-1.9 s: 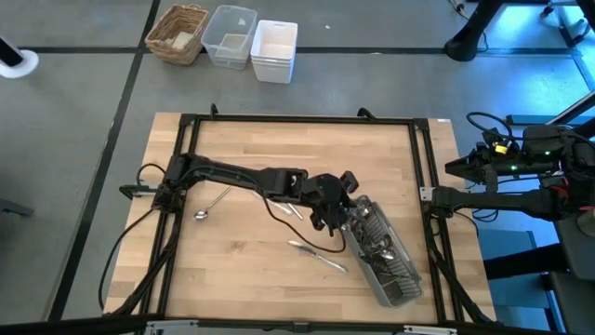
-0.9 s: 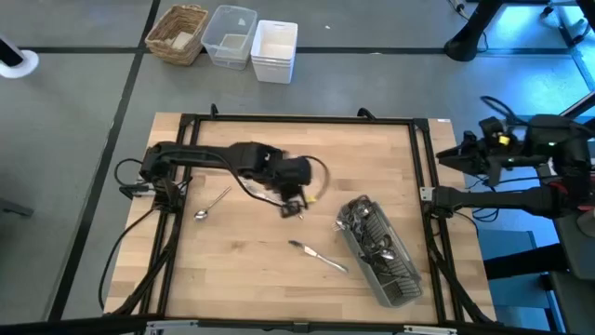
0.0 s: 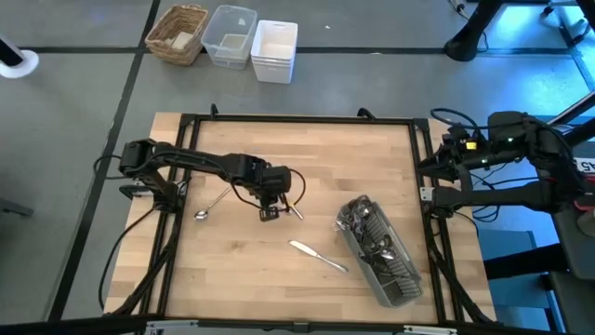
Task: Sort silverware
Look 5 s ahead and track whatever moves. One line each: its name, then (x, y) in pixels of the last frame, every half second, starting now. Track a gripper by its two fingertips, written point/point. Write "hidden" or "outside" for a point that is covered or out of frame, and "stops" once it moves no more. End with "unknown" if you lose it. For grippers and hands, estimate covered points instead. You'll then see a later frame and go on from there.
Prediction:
silver table knife: (269, 200) (269, 200) (269, 200) (269, 200) (269, 200) (269, 201) (271, 214) (272, 231) (286, 238) (320, 220) (342, 200)
robot's left gripper: (277, 197)/(277, 198) (266, 188)/(265, 195) (268, 193)/(266, 199) (271, 194)/(269, 199) (270, 198)/(268, 202) (269, 201)/(268, 203) (271, 214)/(271, 216) (269, 231)/(269, 231) (281, 246)/(281, 246) (325, 221)/(325, 220) (346, 200)/(346, 200)
robot's right gripper: (415, 173)/(414, 167) (402, 170)/(402, 165) (390, 172)/(391, 166) (378, 171)/(379, 166) (372, 171)/(373, 166) (372, 171)/(373, 166) (372, 172)/(373, 166) (373, 176)/(374, 170) (375, 179)/(374, 173) stops

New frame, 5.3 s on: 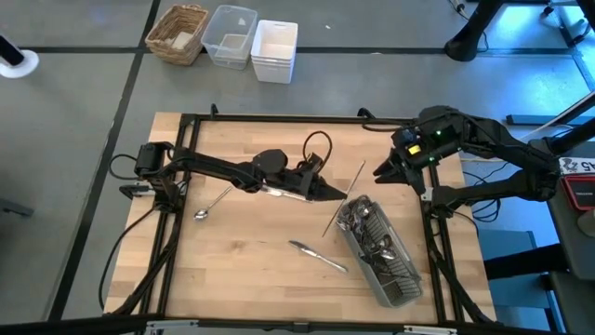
silver table knife: (344, 198) (345, 194) (347, 181) (346, 191) (345, 195) (344, 197) (345, 197) (344, 201) (342, 195) (333, 178) (324, 165)
robot's left gripper: (346, 199)/(346, 199) (348, 192)/(348, 191) (349, 178)/(350, 176) (348, 188)/(349, 186) (347, 194)/(348, 192) (347, 195)/(348, 193) (347, 194)/(347, 192) (348, 191)/(348, 192) (341, 176)/(340, 179) (305, 167)/(305, 170) (306, 200)/(306, 203)
robot's right gripper: (375, 182)/(374, 175) (378, 170)/(375, 160) (365, 165)/(361, 155) (357, 170)/(353, 161) (351, 182)/(345, 173) (352, 190)/(345, 183) (354, 189)/(353, 188) (361, 194)/(360, 193) (363, 196)/(362, 195) (353, 178)/(352, 176) (342, 166)/(341, 165)

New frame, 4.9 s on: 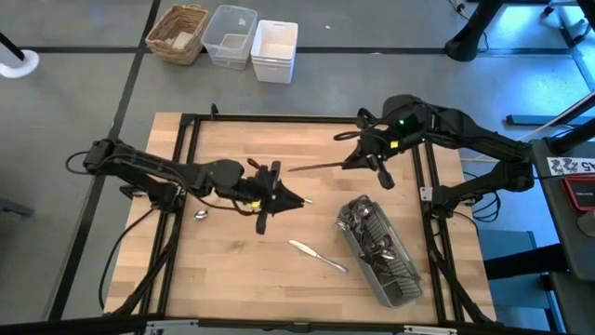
robot's left gripper: (304, 200)/(304, 203) (313, 175)/(314, 184) (315, 156)/(317, 169) (313, 155)/(314, 168) (311, 152)/(312, 165) (312, 158)/(312, 159) stops
robot's right gripper: (343, 168)/(343, 166) (340, 164)/(340, 163) (340, 164)/(340, 162) (340, 163)/(339, 162) (340, 162)/(339, 161) (340, 163)/(339, 161) (340, 163)/(339, 160) (340, 165)/(340, 162) (337, 168)/(336, 165) (330, 171)/(330, 168) (336, 172)/(334, 161)

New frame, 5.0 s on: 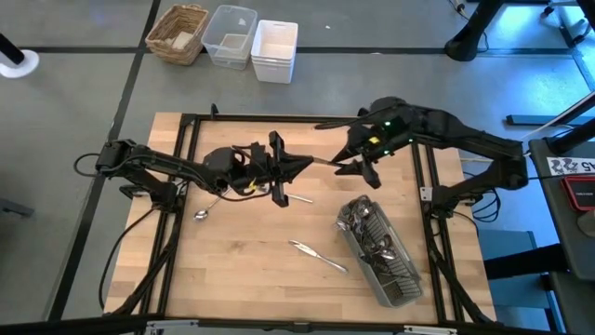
silver table knife: (324, 162) (336, 175) (353, 205) (371, 236) (384, 260) (386, 267) stops
robot's left gripper: (314, 160)/(314, 160) (316, 165)/(316, 165) (372, 225)/(372, 225) (381, 245)/(381, 245) (381, 241)/(381, 247) (349, 212)/(351, 218) (305, 216)/(305, 217) (286, 228)/(286, 228) (297, 240)/(297, 240) (295, 246)/(295, 246) (295, 246)/(295, 246)
robot's right gripper: (334, 173)/(332, 162) (375, 178)/(372, 167) (397, 173)/(393, 160) (402, 176)/(398, 164) (403, 178)/(400, 165) (402, 180)/(398, 168) (387, 183)/(384, 173) (358, 210)/(356, 197) (332, 256)/(333, 243) (327, 267)/(331, 255) (321, 273)/(328, 263)

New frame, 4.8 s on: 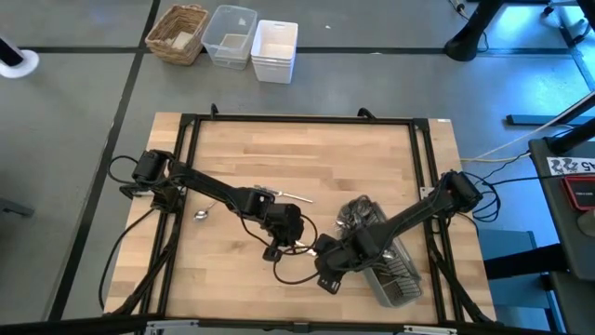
robot's left gripper: (295, 246)/(295, 246) (295, 245)/(295, 245) (300, 248)/(299, 250) (308, 249)/(302, 257) (309, 245)/(305, 252) (307, 245)/(307, 245) (307, 240)/(307, 241) (307, 241)/(306, 245) (306, 242)/(304, 251) (305, 238)/(302, 246) (302, 243)/(302, 244)
robot's right gripper: (327, 270)/(333, 260) (304, 279)/(310, 270) (289, 302)/(293, 293) (288, 312)/(291, 303) (288, 313)/(291, 303) (289, 316)/(292, 305) (292, 312)/(296, 302) stops

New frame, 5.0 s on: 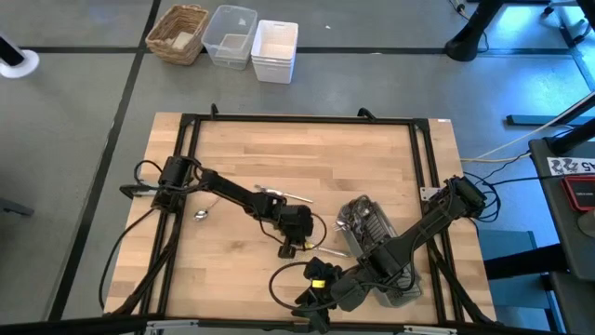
silver table knife: (319, 248) (311, 249) (299, 262) stops
robot's left gripper: (302, 243)/(302, 244) (293, 246)/(293, 247) (274, 257)/(274, 257) (274, 258)/(274, 258) (275, 258)/(274, 258) (275, 258)/(275, 258) (275, 258)/(275, 258) (275, 258)/(275, 258) (275, 258)/(275, 258) (278, 253)/(278, 253) (280, 252)/(280, 252)
robot's right gripper: (292, 312)/(296, 302) (293, 312)/(297, 302) (302, 296)/(309, 286) (310, 286)/(317, 277) (313, 293)/(320, 284) (317, 287)/(324, 277) (309, 270)/(315, 261) (307, 267)/(314, 256) (308, 268)/(315, 252) (309, 277)/(316, 261) (309, 281)/(318, 266)

